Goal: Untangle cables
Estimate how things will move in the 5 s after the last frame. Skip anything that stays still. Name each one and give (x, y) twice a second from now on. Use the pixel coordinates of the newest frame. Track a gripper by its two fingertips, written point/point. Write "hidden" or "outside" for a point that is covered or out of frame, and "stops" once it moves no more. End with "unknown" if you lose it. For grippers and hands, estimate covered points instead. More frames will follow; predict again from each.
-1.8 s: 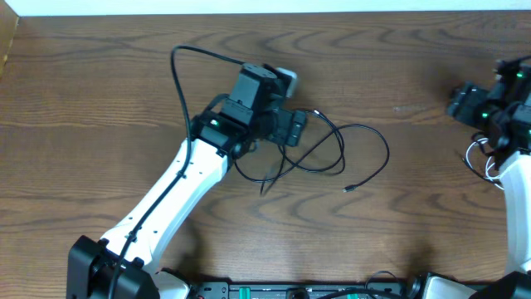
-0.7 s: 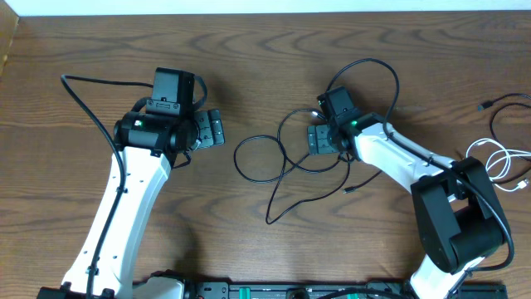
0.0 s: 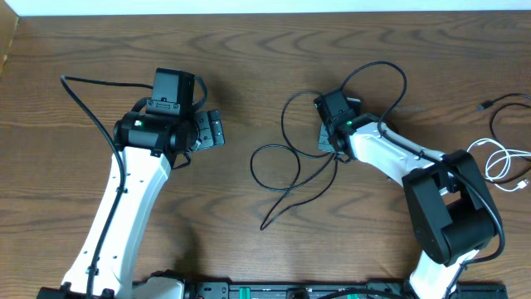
long black cable: (314, 158) (404, 128) (463, 113) (476, 123) (489, 133) stops
robot's left gripper: (175, 135)/(215, 128) (175, 135)/(215, 128) (175, 135)/(215, 128) (175, 135)/(215, 129) (175, 135)/(215, 129) (188, 123)/(228, 124) (178, 169)/(218, 168) (165, 177)/(208, 177) (155, 184)/(200, 185) stops
robot's right gripper: (340, 140)/(340, 140) (397, 91)/(397, 91) outside outside outside (432, 108)/(474, 117) (384, 131)/(426, 128) (392, 154)/(438, 148) (395, 175)/(442, 169) (397, 176)/(447, 167) (407, 165)/(464, 154)

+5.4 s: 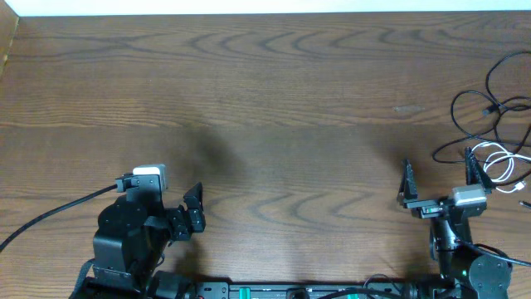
robot's left gripper: (155, 184)/(200, 185) (155, 184)/(200, 185) (155, 184)/(200, 185) (155, 184)/(200, 185) (155, 184)/(200, 185) (155, 184)/(200, 185) (152, 190)/(197, 192) (143, 190)/(186, 185) (143, 173)/(184, 168) (141, 162)/(184, 158) (152, 168)/(194, 168)
robot's right gripper: (407, 158)/(464, 150) (405, 159)/(462, 151) (389, 171)/(437, 162) stops

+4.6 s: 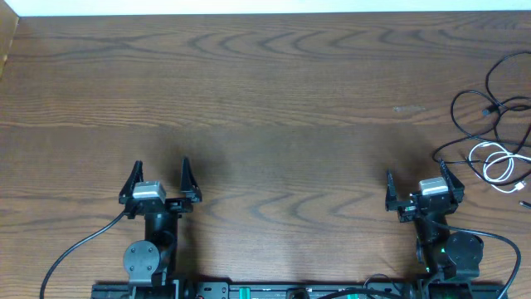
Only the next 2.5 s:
robot's left gripper: (141, 161)/(184, 159) (152, 168)/(194, 168) stops

